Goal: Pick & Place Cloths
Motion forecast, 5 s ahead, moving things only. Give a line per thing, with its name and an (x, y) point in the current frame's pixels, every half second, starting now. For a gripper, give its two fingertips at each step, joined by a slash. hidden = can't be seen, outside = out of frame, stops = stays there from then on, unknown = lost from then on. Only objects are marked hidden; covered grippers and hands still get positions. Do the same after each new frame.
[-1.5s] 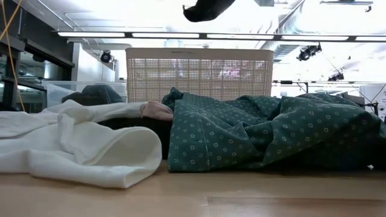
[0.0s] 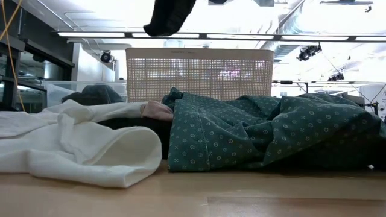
black sock: (171, 14) (169, 14) (167, 14) (163, 13) (144, 14) (106, 28) (90, 68) (88, 85) (88, 93) (89, 92) (92, 93)
robot's left gripper: outside outside outside outside outside (122, 27)/(123, 27) (109, 66)/(109, 66) (109, 92)/(110, 92) (109, 100)/(111, 99) (109, 82)/(119, 80) (99, 77)/(102, 76)

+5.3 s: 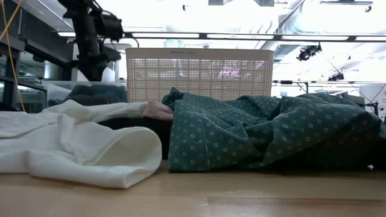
robot's left gripper: (98, 89)/(98, 89) (97, 104)/(97, 104) (115, 84)/(115, 84) (114, 102)/(114, 102) (111, 107)/(112, 107) (108, 79)/(119, 76) (108, 49)/(117, 41) (107, 40)/(114, 31) (109, 38)/(115, 28) stops

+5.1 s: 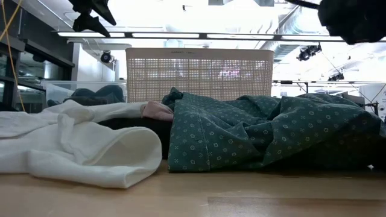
black garment with white label: (381, 151) (381, 151) (381, 96) (329, 68) (287, 45) (286, 40) (247, 31) (226, 26) (211, 23) (205, 20) (199, 18)
robot's left gripper: (109, 36)/(114, 25) (109, 36)/(114, 26) (109, 36)/(113, 26) (110, 36)/(115, 25) (118, 29)/(121, 17) (122, 23)/(125, 10) outside outside outside outside outside

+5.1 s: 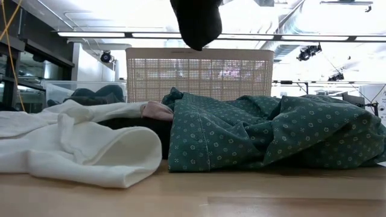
black garment with white label: (198, 18) (197, 17) (179, 14) (130, 25) (106, 43) (98, 68) (95, 84) (96, 90) stops
robot's left gripper: outside outside outside outside (113, 8)/(113, 8) (108, 46)/(108, 47) (102, 80)/(103, 80) (107, 95)/(107, 95) (105, 112)/(105, 112) (106, 109)/(110, 108) (104, 83)/(113, 80)

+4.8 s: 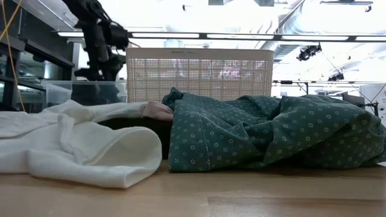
small teal cloth: hidden hidden hidden hidden hidden hidden hidden (364, 91) (322, 73) (297, 80) hidden
robot's left gripper: (104, 94)/(112, 92) (104, 67)/(113, 63) (105, 47)/(112, 40) stops
robot's right gripper: outside outside outside/(317, 5) (382, 56)/outside outside outside outside (379, 75)/(380, 75) (323, 74)/(323, 74) (294, 82)/(294, 82) (286, 106)/(286, 106)

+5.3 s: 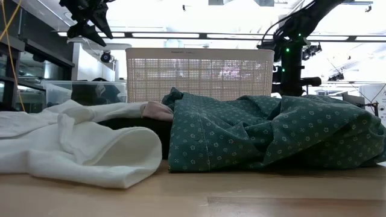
robot's right gripper: (289, 111)/(289, 111) (292, 111)/(296, 109) (293, 110)/(303, 107) (306, 84)/(319, 88) (351, 49)/(371, 55) outside outside outside outside outside outside

